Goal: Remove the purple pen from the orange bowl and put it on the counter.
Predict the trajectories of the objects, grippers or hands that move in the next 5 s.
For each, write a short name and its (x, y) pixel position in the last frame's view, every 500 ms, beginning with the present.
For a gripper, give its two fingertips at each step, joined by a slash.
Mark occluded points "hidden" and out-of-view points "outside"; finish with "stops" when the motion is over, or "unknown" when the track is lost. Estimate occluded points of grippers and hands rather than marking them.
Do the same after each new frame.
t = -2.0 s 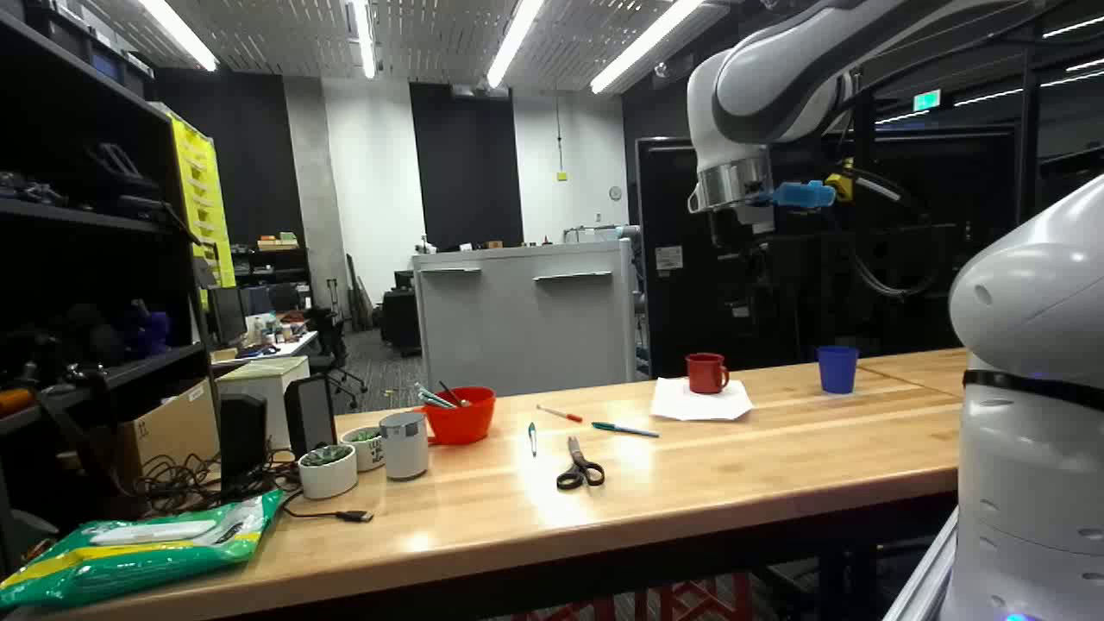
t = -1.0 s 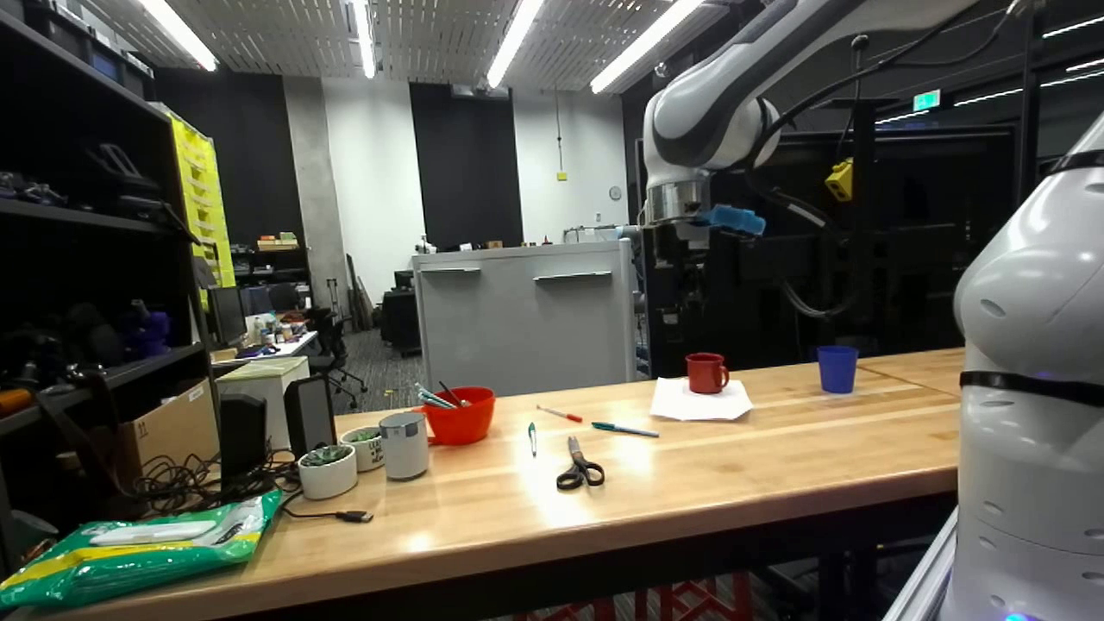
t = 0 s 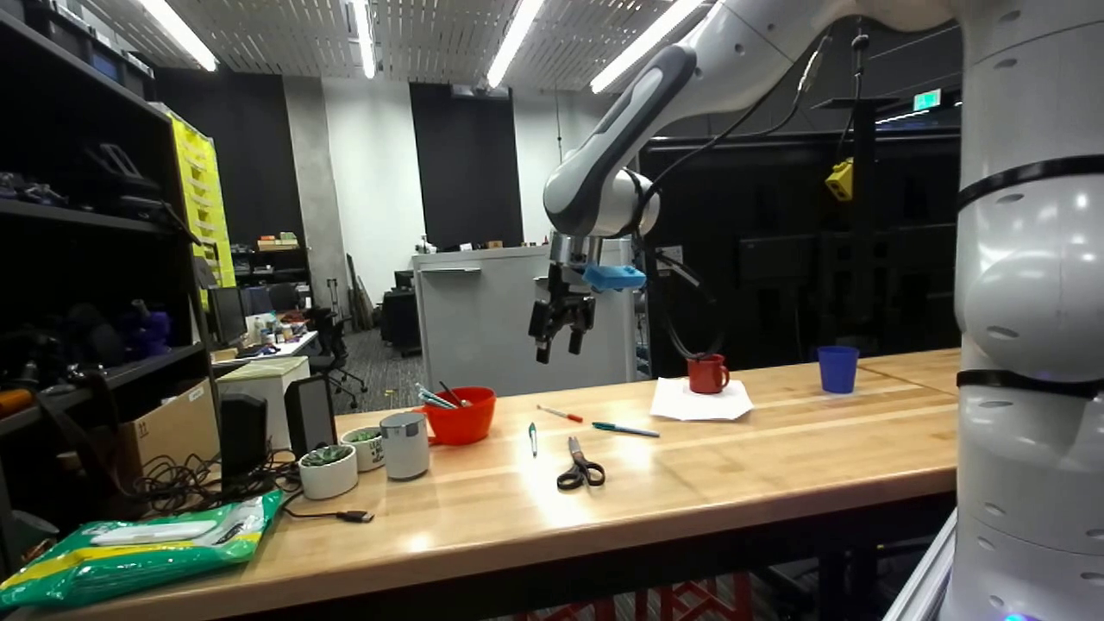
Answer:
gripper: (573, 356)/(544, 364) (570, 355)/(541, 364) (570, 355)/(541, 364) (570, 355)/(541, 364) (570, 355)/(541, 364) (570, 355)/(541, 364) (570, 355)/(541, 364) (567, 357)/(537, 365) (535, 372)/(505, 380) (501, 381)/(470, 388) (482, 387)/(451, 394)

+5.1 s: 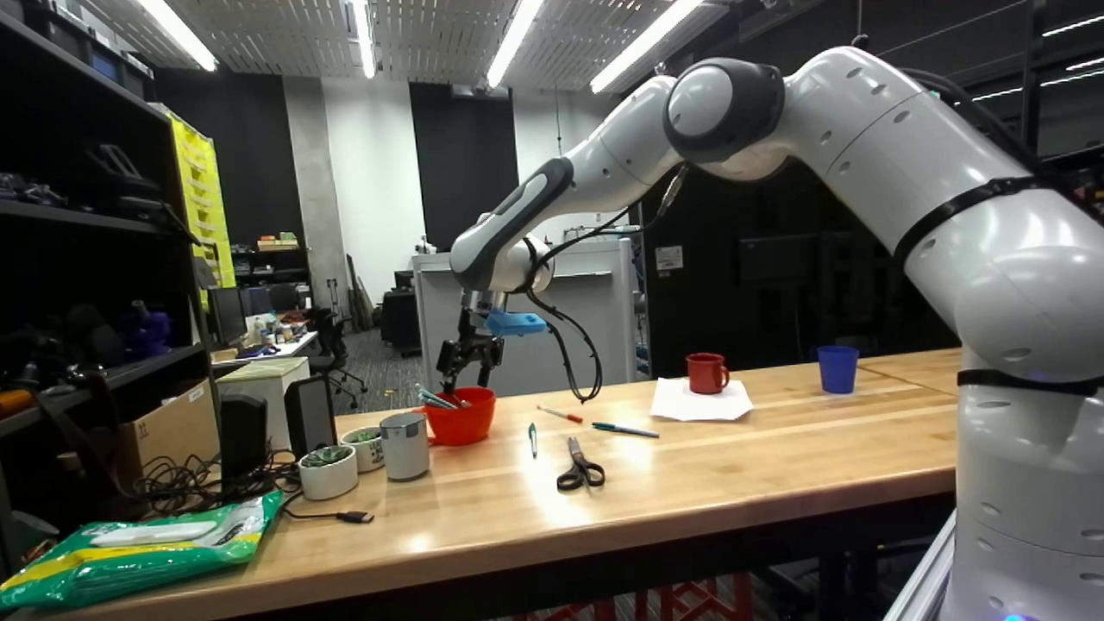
gripper: (481, 387)/(450, 394) (477, 390)/(447, 397) (465, 394)/(435, 399) (462, 398)/(434, 399) (458, 403)/(431, 402) (453, 408)/(429, 402) (453, 411)/(431, 401) (449, 415)/(435, 407) (443, 415)/(441, 413) (442, 409)/(442, 409) (441, 402)/(435, 399)

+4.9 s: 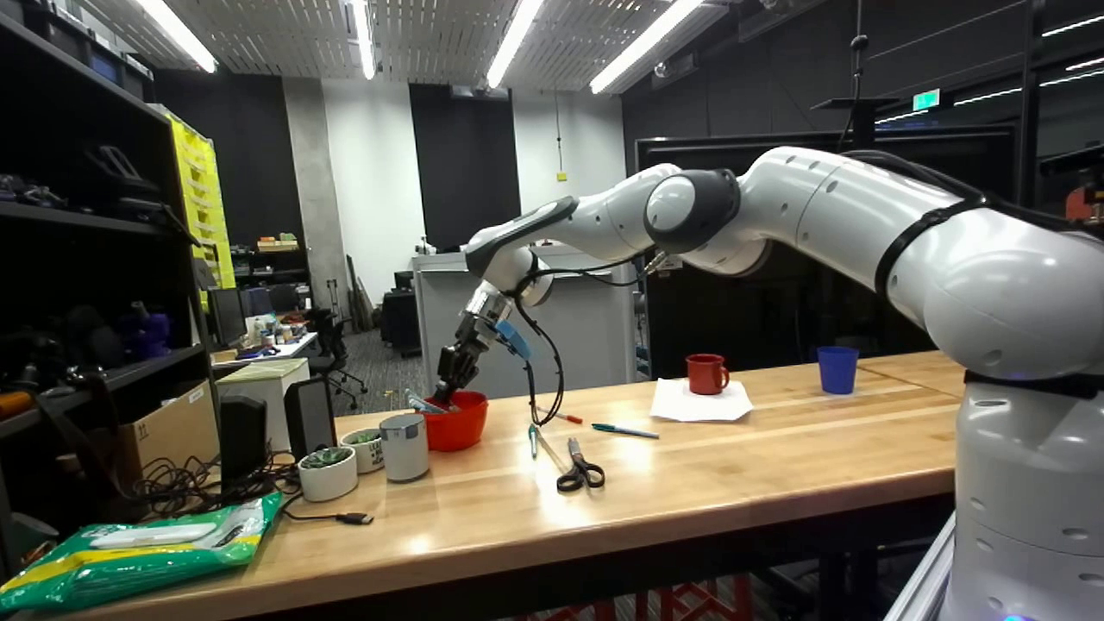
gripper: (441, 403)/(438, 401) (443, 398)/(430, 392) (445, 398)/(431, 391) (449, 396)/(438, 391) (445, 399)/(446, 399) (437, 404)/(448, 408) (433, 412)/(447, 417) (431, 414)/(445, 420) (432, 422)/(438, 424) (431, 422)/(433, 423) (425, 421)/(428, 422)

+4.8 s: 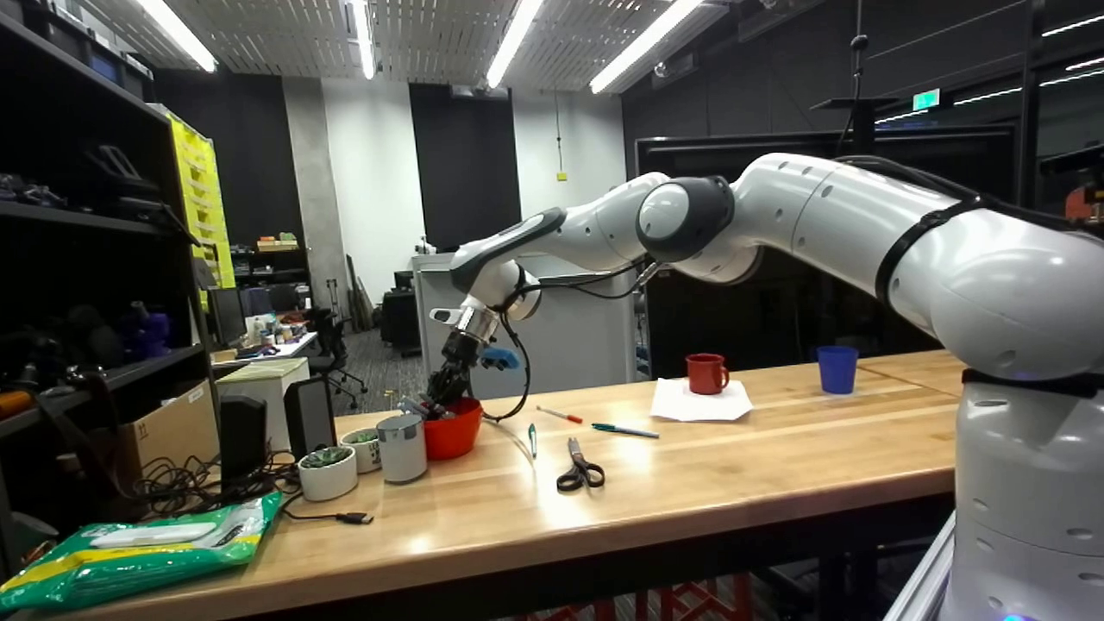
purple pen: (431, 409) (430, 406) (430, 399) (426, 388) (417, 377) (418, 369) (434, 364) (458, 366) (488, 373) (511, 374) (536, 375)
gripper: (428, 422)/(430, 423) (421, 417)/(423, 418) (416, 405)/(418, 406) (411, 394)/(413, 395) (396, 381)/(398, 382) (392, 379)/(393, 380) (408, 371)/(409, 371) (444, 371)/(443, 372) (476, 378)/(473, 380) (496, 379)/(492, 380) (529, 380)/(525, 381)

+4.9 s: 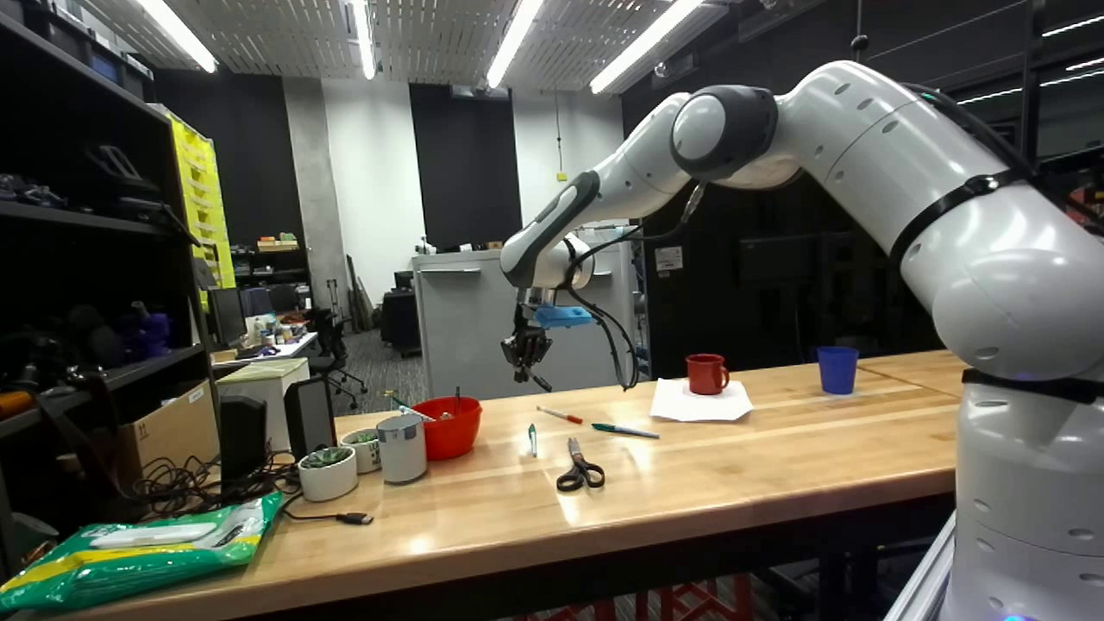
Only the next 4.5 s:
purple pen: (531, 374) (563, 380) (592, 385) (605, 388) (618, 392) (626, 397) (630, 405) stops
gripper: (524, 380)/(520, 381) (562, 387)/(557, 388) (593, 394)/(589, 395) (618, 401)/(614, 403) (626, 403)/(622, 406) (625, 403)/(622, 406) (629, 400)/(617, 407) (625, 394)/(602, 408) (598, 369)/(574, 383) (557, 350)/(528, 360)

